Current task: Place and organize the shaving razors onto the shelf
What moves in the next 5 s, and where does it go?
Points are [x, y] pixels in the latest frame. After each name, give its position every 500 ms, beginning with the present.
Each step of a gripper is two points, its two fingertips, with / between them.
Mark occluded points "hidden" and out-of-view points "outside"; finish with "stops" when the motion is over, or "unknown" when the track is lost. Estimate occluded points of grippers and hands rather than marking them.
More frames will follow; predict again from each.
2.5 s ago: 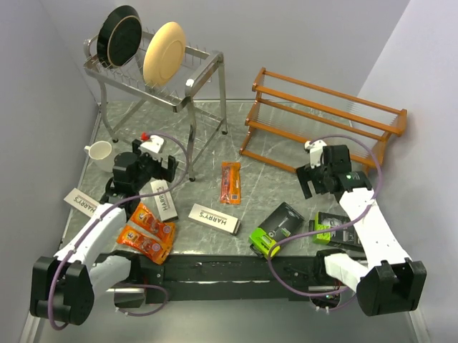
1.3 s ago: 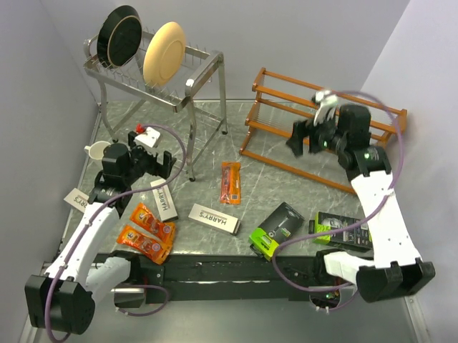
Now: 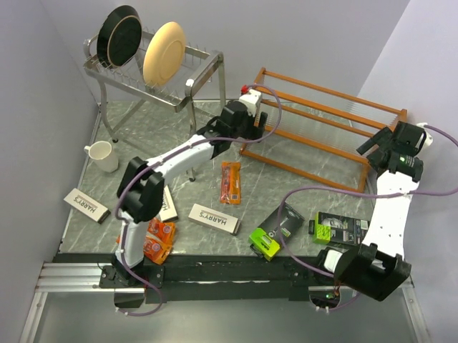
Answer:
wooden shelf: [322, 129] [322, 129] [323, 127] [322, 125] [319, 126] [317, 126] [317, 127] [318, 127] [319, 127] [319, 125] [313, 122]
robot's left gripper: [244, 121]/[264, 130] [245, 119]/[263, 122] [249, 121]/[257, 123] [252, 122]/[256, 124] [249, 129]/[254, 131] [247, 133]/[251, 134] [239, 133]/[255, 140] [221, 145]/[236, 161] [236, 134]/[252, 149] [241, 139]/[257, 155] [235, 143]/[250, 159]
robot's right gripper: [365, 153]/[384, 173] [368, 162]/[391, 177] [353, 159]/[375, 169] [349, 150]/[369, 157] [328, 144]/[344, 152] [337, 140]/[357, 150] [333, 146]/[343, 162] [332, 146]/[342, 162] [330, 143]/[332, 158] [331, 135]/[331, 139] [328, 131]/[328, 134]

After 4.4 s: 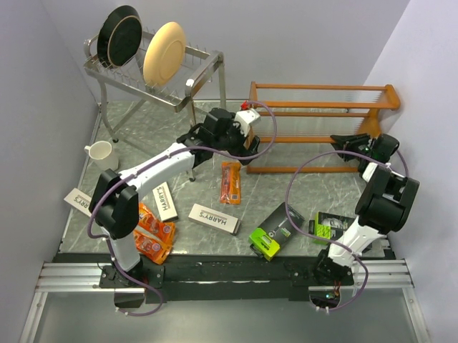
wooden shelf: [319, 126] [314, 122] [304, 124] [292, 126] [292, 127] [295, 126] [297, 124] stops
orange razor pack: [230, 183] [230, 183] [227, 183] [216, 188] stops
robot's left gripper: [242, 138]/[257, 155] [235, 143]/[251, 160] [235, 122]/[253, 139] [237, 124]/[255, 141] [238, 145]/[242, 150] [239, 138]/[243, 143] [227, 124]/[240, 141] [217, 139]/[232, 163] [188, 177]/[197, 203] [179, 185]/[179, 185] [181, 201]/[181, 201]
robot's right gripper: [332, 136]/[331, 141] [329, 130]/[329, 132] [311, 132]/[311, 134] [304, 134]/[303, 136] [309, 135]/[309, 137] [311, 135]/[311, 137] [312, 133]/[314, 149] [307, 144]/[322, 150] [260, 197]/[267, 174] [243, 210]/[243, 207] [246, 221]/[246, 221]

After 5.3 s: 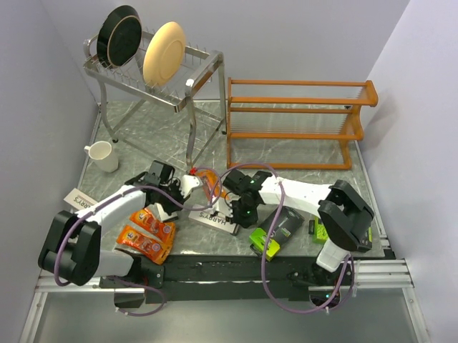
black and green razor box: [276, 230] [277, 231] [276, 230] [276, 230] [276, 230] [276, 230] [274, 223] [276, 208] [278, 194] stops
robot's left gripper: [182, 208]/[182, 208] [185, 211]/[185, 211] [180, 189]/[185, 199] [228, 187]/[235, 208] [247, 201]/[258, 214] [257, 221]/[266, 233] [259, 228]/[265, 231] [263, 220]/[263, 220] [265, 185]/[265, 185] [249, 200]/[259, 202] [256, 207]/[263, 207]
robot's right gripper: [245, 227]/[245, 227] [233, 225]/[233, 225] [244, 209]/[251, 191] [275, 183]/[296, 179] [283, 199]/[303, 209] [281, 220]/[298, 231] [277, 211]/[285, 218] [274, 195]/[284, 204] [276, 192]/[287, 200] [279, 197]/[292, 208] [279, 193]/[290, 206]

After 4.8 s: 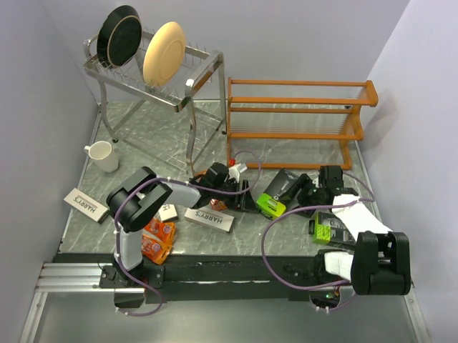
black and green razor box: [279, 194] [282, 192] [281, 192] [281, 189] [280, 184] [272, 186] [262, 181] stops
robot's left gripper: [250, 209]/[258, 210] [259, 210]/[266, 210] [263, 212]/[267, 211] [268, 214]/[268, 214] [271, 212]/[271, 212] [269, 219]/[273, 221] [246, 215]/[258, 222] [220, 187]/[237, 191] [222, 191]/[238, 194] [236, 186]/[250, 188] [248, 190]/[250, 190]
robot's right gripper: [280, 197]/[291, 210] [280, 195]/[290, 207] [279, 196]/[288, 208] [279, 195]/[287, 206] [277, 188]/[287, 196] [264, 187]/[284, 195] [253, 180]/[273, 187] [248, 174]/[270, 181] [252, 176]/[274, 180] [266, 188]/[285, 194] [267, 192]/[270, 194]

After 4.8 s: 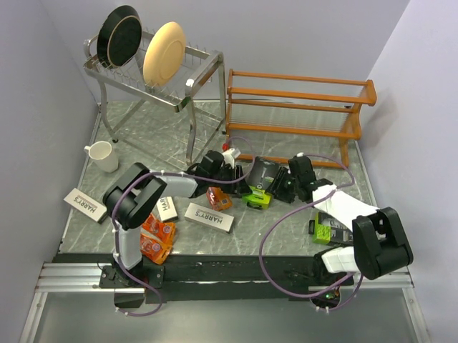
black and green razor box: [262, 182] [263, 182] [263, 185] [273, 196] [271, 195] [271, 192] [270, 189] [269, 178] [266, 171] [262, 171] [259, 171]
robot's left gripper: [245, 191]/[252, 192] [250, 188]/[250, 188] [250, 192]/[250, 192] [254, 178]/[254, 178] [250, 188]/[256, 190] [259, 193]/[260, 193] [257, 190]/[257, 190] [253, 189]/[253, 189] [259, 164]/[259, 164] [245, 186]/[245, 186] [246, 181]/[246, 181]
robot's right gripper: [266, 192]/[274, 197] [271, 193]/[271, 193] [273, 193]/[273, 193] [261, 169]/[262, 169] [277, 180]/[290, 187] [279, 196]/[283, 200] [280, 191]/[280, 191] [274, 174]/[274, 174] [256, 155]/[256, 155] [265, 156]/[273, 157] [277, 169]/[281, 171]

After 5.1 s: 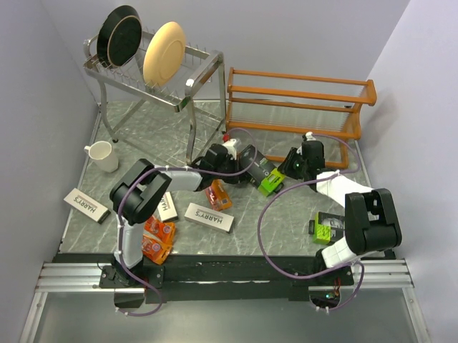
black and green razor box: [260, 170] [261, 162] [260, 161] [260, 160] [260, 157] [260, 150] [260, 143] [260, 138] stops
robot's left gripper: [247, 178]/[247, 178] [251, 159]/[251, 159] [241, 154]/[241, 154] [230, 158]/[231, 159] [221, 165]/[222, 165] [219, 167]/[220, 167] [218, 167]/[220, 168] [216, 167]/[225, 171] [264, 182]/[270, 204] [295, 214]/[295, 237] [304, 199]/[312, 219]
robot's right gripper: [278, 169]/[281, 170] [272, 168]/[275, 170] [271, 155]/[276, 156] [252, 185]/[252, 185] [259, 183]/[259, 183] [262, 163]/[262, 163] [261, 154]/[261, 154] [263, 155]/[264, 154] [326, 176]/[347, 164] [344, 220]/[367, 211] [356, 242]/[381, 237]

